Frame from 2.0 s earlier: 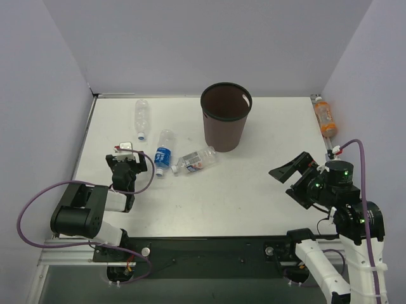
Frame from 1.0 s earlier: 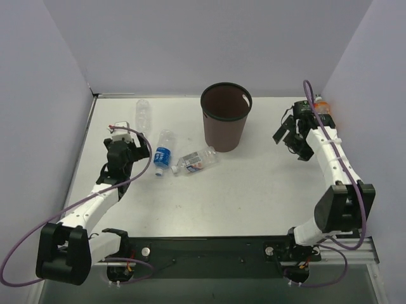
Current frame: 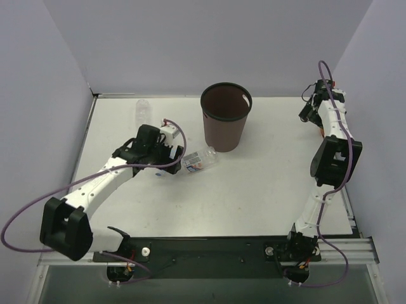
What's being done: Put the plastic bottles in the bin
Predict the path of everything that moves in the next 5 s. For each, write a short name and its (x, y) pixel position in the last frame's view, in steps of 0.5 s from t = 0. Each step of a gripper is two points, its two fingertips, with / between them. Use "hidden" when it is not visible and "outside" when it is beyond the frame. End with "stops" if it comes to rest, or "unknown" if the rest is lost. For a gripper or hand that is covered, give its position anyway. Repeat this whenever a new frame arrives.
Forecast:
clear bottle with white label: (195, 161) (195, 161) (195, 156) (200, 134) (204, 88) (216, 72) (223, 77) (221, 86) (227, 121) (231, 119) (231, 118)
orange bottle: (325, 117) (325, 117) (325, 117) (325, 117) (325, 117) (325, 117) (325, 117) (315, 100) (308, 104) (293, 116) (277, 99)
robot's left gripper: (163, 159)/(180, 167) (181, 155)/(194, 168) (187, 159)/(193, 165) (193, 140)/(200, 147) (199, 83)/(207, 86) (213, 71)/(220, 73) (219, 82)/(226, 85) (214, 87)/(227, 91) (210, 91)/(224, 96) (181, 99)/(198, 99) (128, 143)/(144, 134)
robot's right gripper: (307, 122)/(327, 133) (308, 124)/(329, 133) (311, 125)/(332, 133) (317, 125)/(337, 131) (320, 123)/(339, 130) (321, 122)/(337, 128) (328, 127)/(334, 129) (320, 111)/(326, 113) (310, 114)/(316, 117) (296, 130)/(302, 133) (283, 116)/(290, 120)

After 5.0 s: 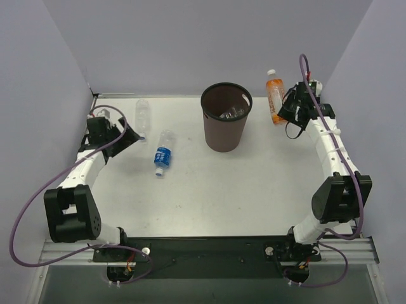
orange bottle: (276, 98) (238, 70) (217, 83) (216, 98) (222, 114) (224, 115) (223, 114) (223, 109) (225, 116) stops
robot's left gripper: (125, 147)/(140, 137) (132, 140)/(148, 132) (141, 145)/(159, 139) (140, 144)/(158, 139) (141, 148)/(160, 144) (142, 147)/(161, 144) (143, 147)/(162, 144) (144, 147)/(163, 144) (144, 150)/(164, 148) (148, 151)/(165, 149) (163, 152)/(171, 152)
robot's right gripper: (281, 115)/(287, 118) (250, 89)/(258, 90) (229, 99)/(235, 100) (223, 99)/(241, 99) (205, 82)/(222, 78) (212, 107)/(225, 104) (224, 114)/(231, 114) (237, 97)/(243, 100) (219, 104)/(238, 113) (242, 101)/(266, 105) (226, 118)/(249, 119)

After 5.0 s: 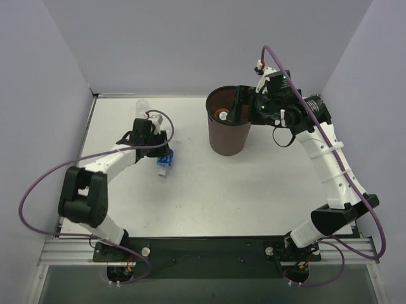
orange bottle: (225, 118) (225, 118) hidden hidden (225, 118) (233, 123) (240, 127) (240, 127) (240, 127) (240, 127) hidden
bottle with blue label: (166, 153) (192, 129) (206, 131) (227, 111) (243, 84) hidden (251, 121) stops
clear unlabelled bottle: (142, 119) (142, 119) (142, 119) (142, 119) (142, 119) (142, 119) (142, 119) (164, 123) (201, 116) (220, 122) (223, 123)
brown bin: (231, 120) (231, 120) (231, 120) (231, 120) (231, 120) (242, 123) (245, 123) stops
robot's left gripper: (162, 153)/(171, 152) (193, 134)/(200, 140) (204, 137)/(210, 145) (183, 122)/(200, 126) (137, 136)/(154, 126) (121, 119)/(138, 111) (132, 125)/(147, 118) (153, 125)/(160, 122) (199, 110)/(205, 116) (208, 120)/(214, 128) (208, 123)/(214, 134)
robot's right gripper: (227, 118)/(250, 119) (206, 122)/(228, 124) (207, 119)/(221, 120) (225, 95)/(240, 94) (241, 70)/(257, 67) (233, 105)/(254, 102) (240, 74)/(265, 73) (233, 88)/(255, 89) (221, 103)/(241, 111) (224, 105)/(241, 113) (228, 109)/(239, 114)

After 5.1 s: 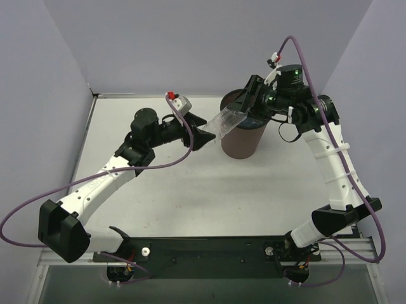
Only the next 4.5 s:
clear bottle with white label: hidden hidden (241, 116) (230, 101) (226, 109) (227, 114) stops
orange bottle: hidden (240, 127) (240, 127) (236, 110) (236, 118) (237, 122) (239, 125) stops
bottle with blue label: (251, 121) (251, 121) (247, 121) hidden (236, 106) hidden hidden (238, 111) stops
clear unlabelled bottle: (224, 123) (250, 100) (261, 108) (248, 101) (247, 107) (247, 110) (248, 116) stops
brown bin: (246, 123) (246, 123) (246, 123) (240, 102) (237, 109) (236, 114) (238, 117) stops
robot's left gripper: (206, 121)/(215, 135) (174, 134)/(191, 135) (166, 140)/(184, 140) (166, 145)/(183, 145) (164, 147)/(182, 146) (165, 148)/(182, 147) (165, 148)/(182, 147) (164, 149)/(182, 148) (159, 164)/(176, 164) unknown
robot's right gripper: (230, 107)/(240, 111) (259, 81)/(273, 83) (260, 90)/(274, 89) (249, 90)/(261, 89) (248, 85)/(262, 84) (246, 93)/(259, 91) (238, 112)/(255, 108) (241, 98)/(265, 96) (260, 159)/(284, 163) unknown

